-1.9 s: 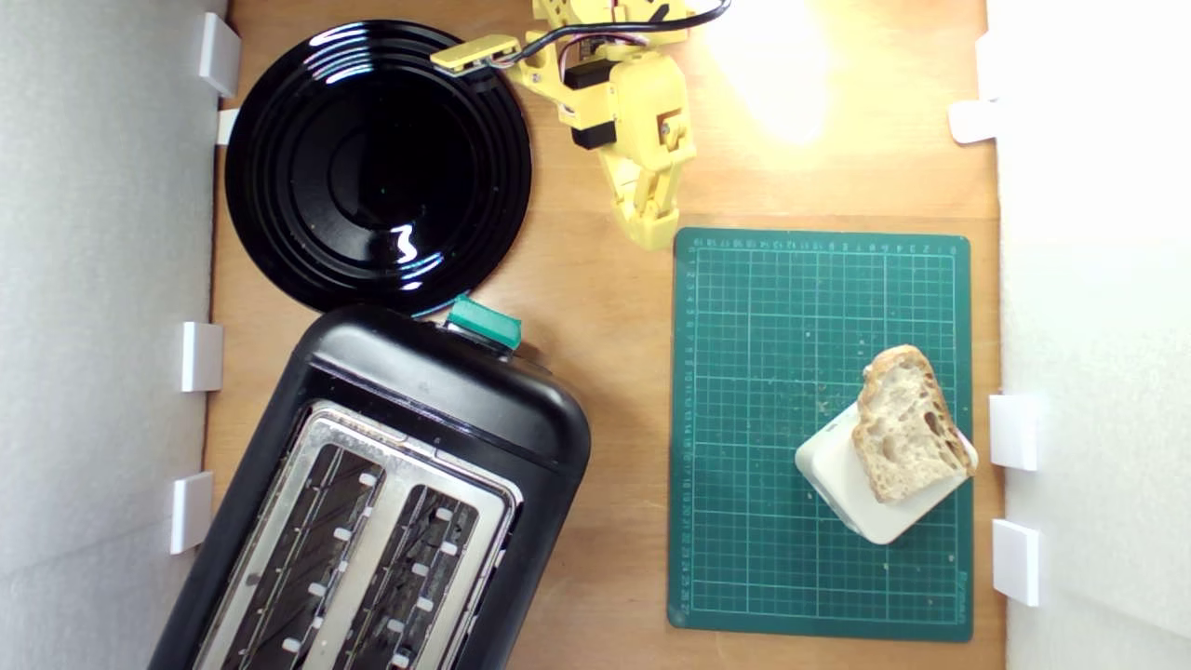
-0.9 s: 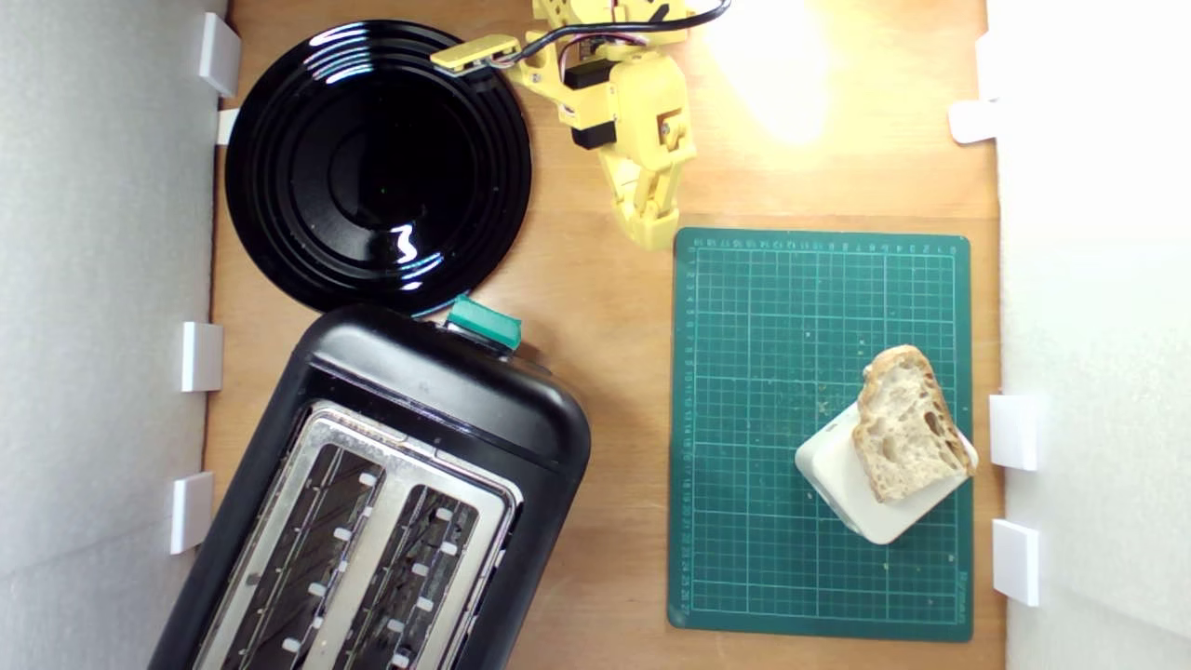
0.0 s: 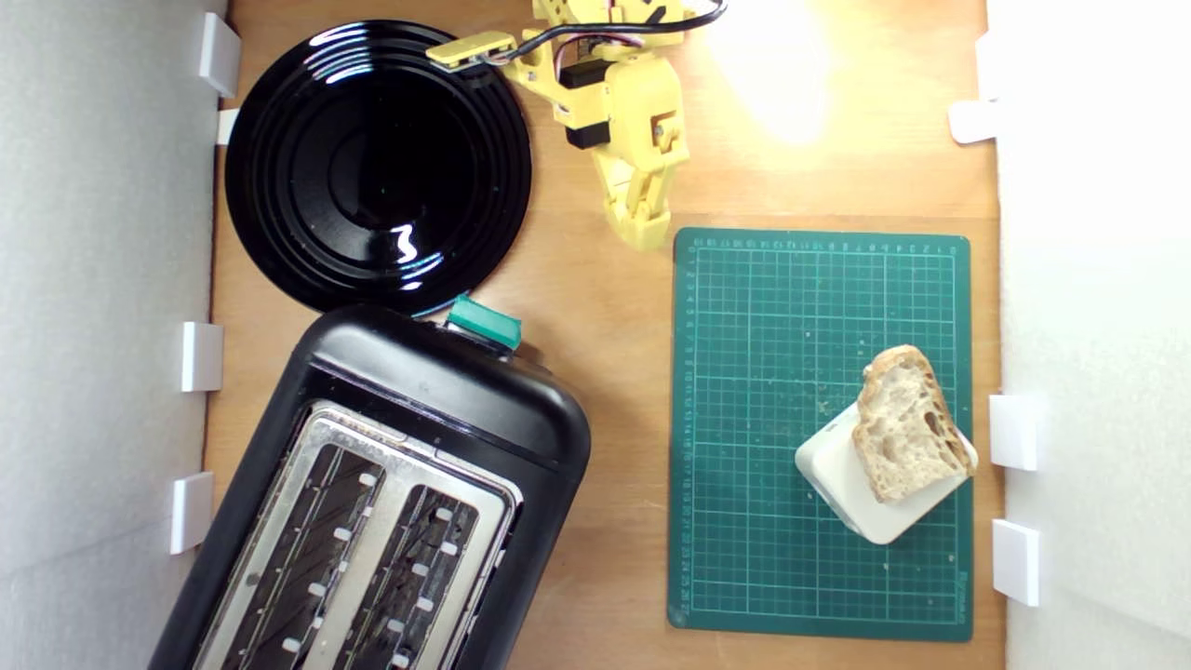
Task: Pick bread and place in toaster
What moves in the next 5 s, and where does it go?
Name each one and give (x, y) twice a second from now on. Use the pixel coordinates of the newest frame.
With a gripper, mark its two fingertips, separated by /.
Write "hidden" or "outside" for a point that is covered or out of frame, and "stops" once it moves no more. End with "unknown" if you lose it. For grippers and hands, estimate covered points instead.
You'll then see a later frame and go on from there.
robot's right gripper: (637, 262)/(632, 254) (636, 262)/(631, 254) (636, 262)/(631, 254) (665, 269)/(653, 256) (669, 315)/(657, 297) (711, 345)/(686, 323) (754, 339)/(721, 324) (777, 318)/(738, 314) (784, 312)/(755, 307) (815, 294)/(785, 299) (831, 310)/(801, 317)

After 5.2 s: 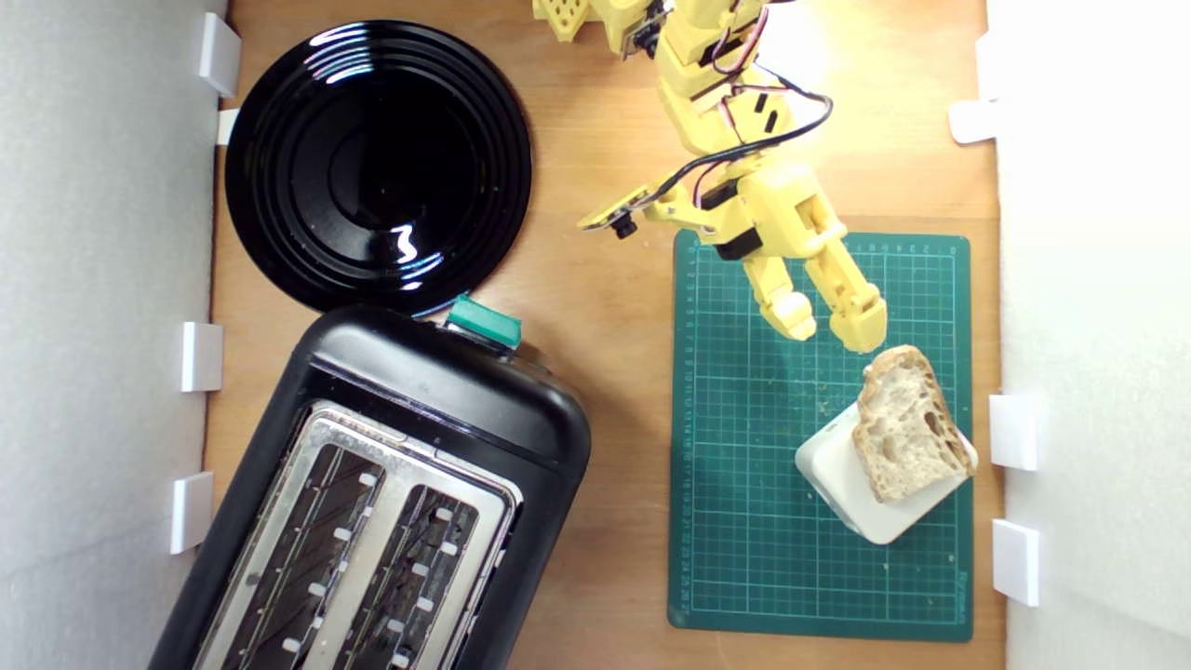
robot's right gripper: (840, 316)/(799, 325) (854, 322)/(806, 332) (873, 327)/(825, 341) (875, 337)/(827, 349) (889, 344)/(840, 358) (897, 350)/(849, 366) (899, 357)/(852, 373) (904, 362)/(857, 379) (893, 359)/(862, 371) (882, 350)/(864, 358) (879, 348)/(863, 354)

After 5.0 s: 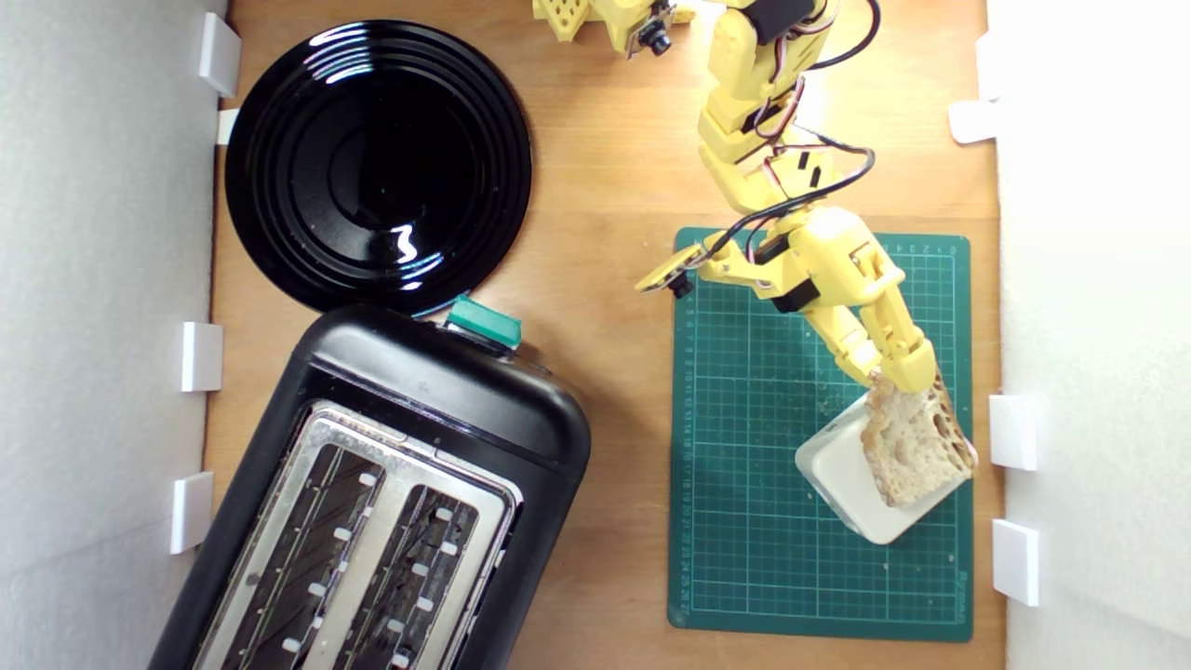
slice of bread: (916, 434) (921, 455) (920, 496) (866, 511) (773, 503) (681, 496) (549, 466) (432, 409) (358, 347) (305, 305) (298, 325)
robot's right gripper: (879, 348)/(863, 354) (882, 385)/(864, 385) (931, 449)/(907, 445) (882, 460)/(841, 467) (742, 458)/(699, 469) (692, 443)/(636, 452) (637, 388)/(564, 390) (524, 338)/(456, 323) (424, 251)/(365, 225) (409, 226)/(358, 195) (372, 261)/(327, 225)

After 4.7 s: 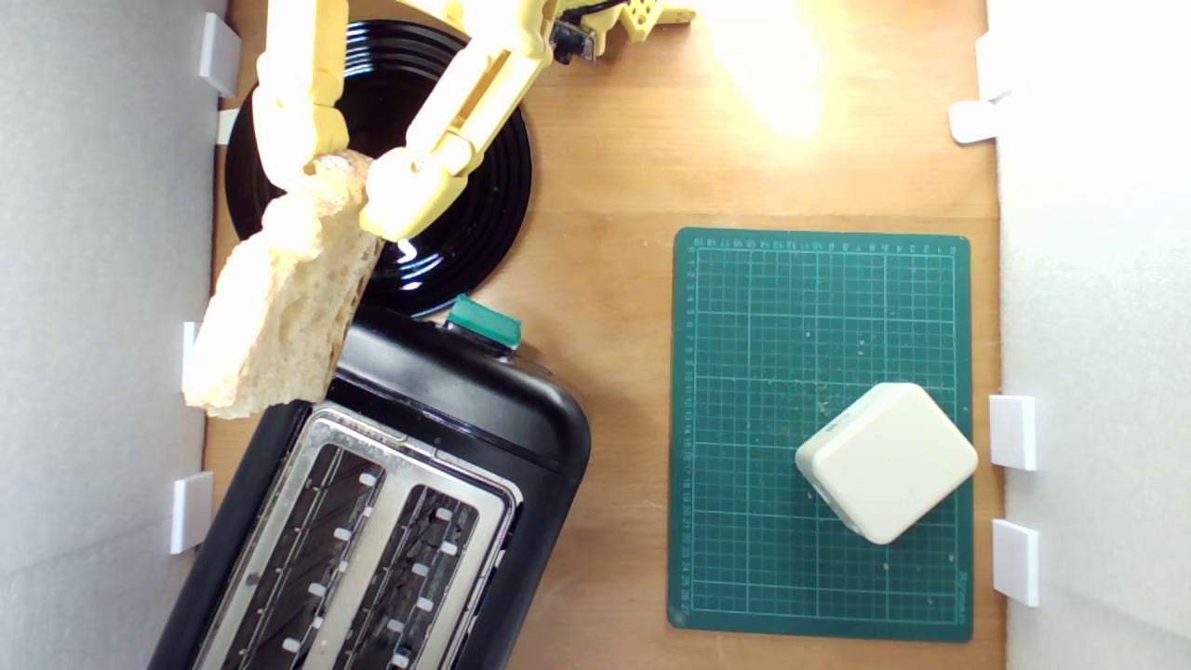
slice of bread: (287, 294) (305, 346) (299, 383) (305, 407) (315, 423) (317, 450) (309, 477) (304, 494) (300, 510) (296, 545) (287, 558)
robot's right gripper: (380, 217)/(332, 183) (371, 300)/(331, 264) (370, 334)/(332, 298) (357, 357)/(318, 320) (370, 380)/(332, 344) (371, 415)/(334, 379) (368, 435)/(332, 399) (355, 445)/(320, 409) (371, 453)/(337, 418) (384, 476)/(351, 442) (371, 488)/(340, 454)

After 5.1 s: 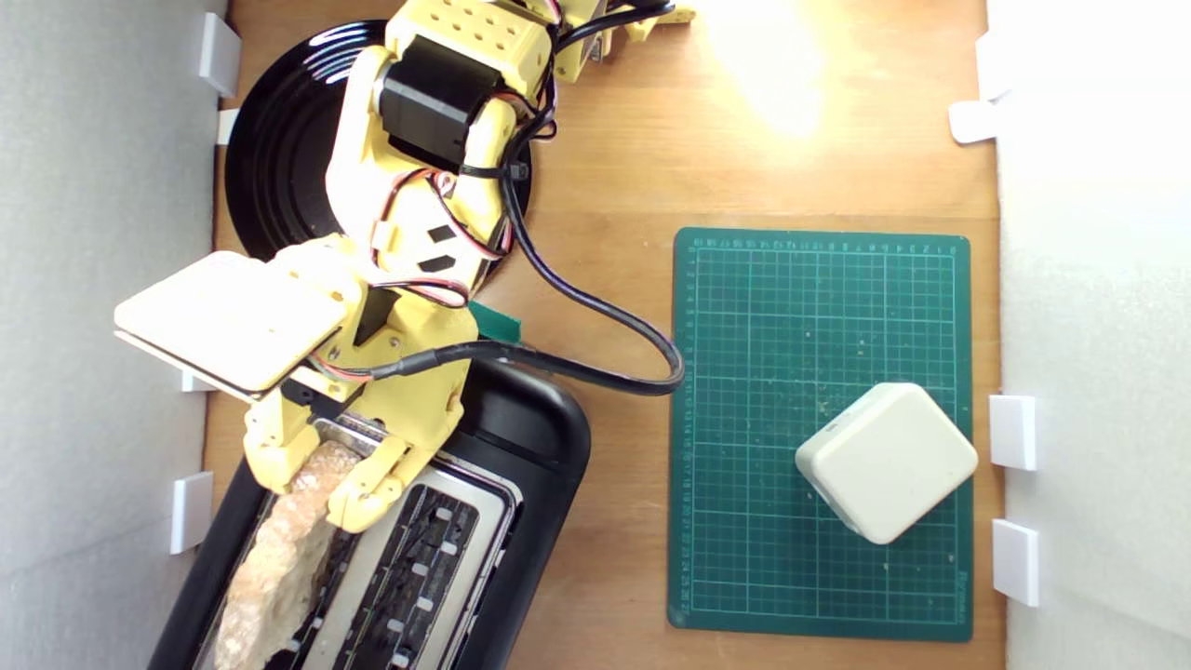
slice of bread: (285, 560) (281, 564) (281, 564) (309, 558) (326, 555) stops
robot's right gripper: (369, 487)/(338, 453) (372, 490)/(337, 451) (369, 509)/(305, 440) (389, 514)/(317, 441) (513, 434)/(437, 364) (658, 282)/(609, 244) (675, 251)/(634, 207) (660, 254)/(617, 214) (648, 252)/(610, 209) (627, 221)/(613, 204) (620, 198)/(618, 195)

